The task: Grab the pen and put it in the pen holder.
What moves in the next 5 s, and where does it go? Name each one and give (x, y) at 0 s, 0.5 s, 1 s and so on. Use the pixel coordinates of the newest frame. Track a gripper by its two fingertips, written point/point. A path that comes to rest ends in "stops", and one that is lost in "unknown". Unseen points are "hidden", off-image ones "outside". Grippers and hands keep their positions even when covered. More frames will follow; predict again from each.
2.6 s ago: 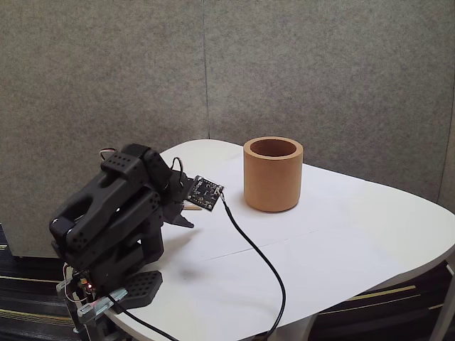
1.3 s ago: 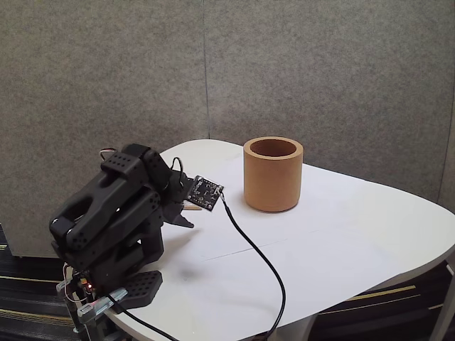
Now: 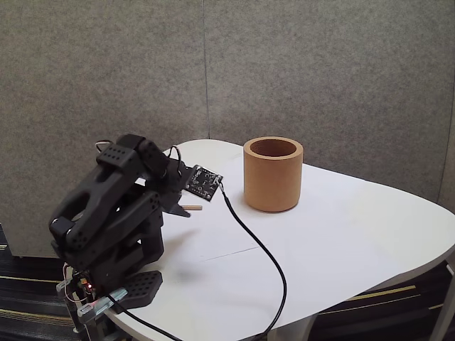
gripper: (188, 224)/(191, 209) (185, 175)/(185, 160) (163, 185)/(164, 175) (156, 212)/(157, 206) (158, 206)/(158, 201) (156, 212)/(156, 207) (153, 214)/(153, 209) (155, 214)/(154, 209) (155, 201)/(155, 195) (153, 199)/(152, 191) (155, 207)/(154, 197)

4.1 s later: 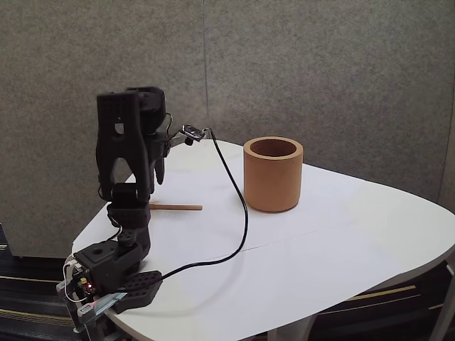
brown wooden pen: (167, 207) (167, 207) (167, 207) (167, 207) (166, 209) (165, 211) (164, 214) (163, 196) (173, 142) (212, 99) (265, 82)
gripper: (155, 196)/(155, 189) (153, 201)/(152, 193) (155, 207)/(154, 197) (157, 202)/(155, 192) (156, 215)/(155, 205) (154, 216)/(154, 208) (154, 215)/(154, 215) (154, 212)/(154, 212) (165, 146)/(165, 146) (212, 93)/(212, 93) (265, 90)/(264, 90)

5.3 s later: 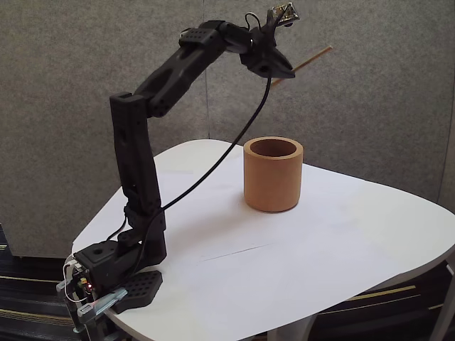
brown wooden pen: (300, 66) (293, 57) (287, 63) (281, 71) (278, 93) (282, 115) (274, 114) (281, 116) (282, 129) (282, 142) (283, 155)
gripper: (292, 77)/(292, 77) (292, 64)/(292, 64) (279, 90)/(279, 90) (280, 74)/(280, 74) (279, 101)/(279, 101) (283, 122)/(283, 122) (276, 118)/(276, 118) (282, 121)/(282, 121) (280, 133)/(280, 133) (280, 137)/(280, 137) (283, 138)/(275, 134)

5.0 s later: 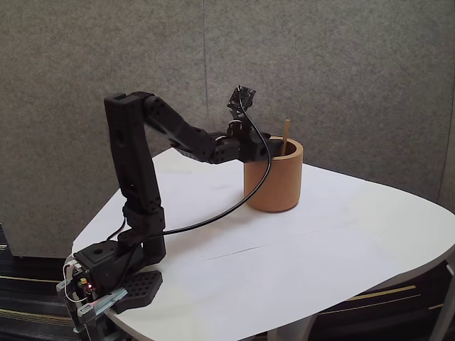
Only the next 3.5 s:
gripper: (283, 138)/(275, 134) (284, 135)/(276, 131) (291, 83)/(283, 80) (280, 86)/(273, 81) (242, 101)/(237, 94) (221, 162)/(219, 152) (196, 224)/(199, 214) (188, 241)/(191, 232)

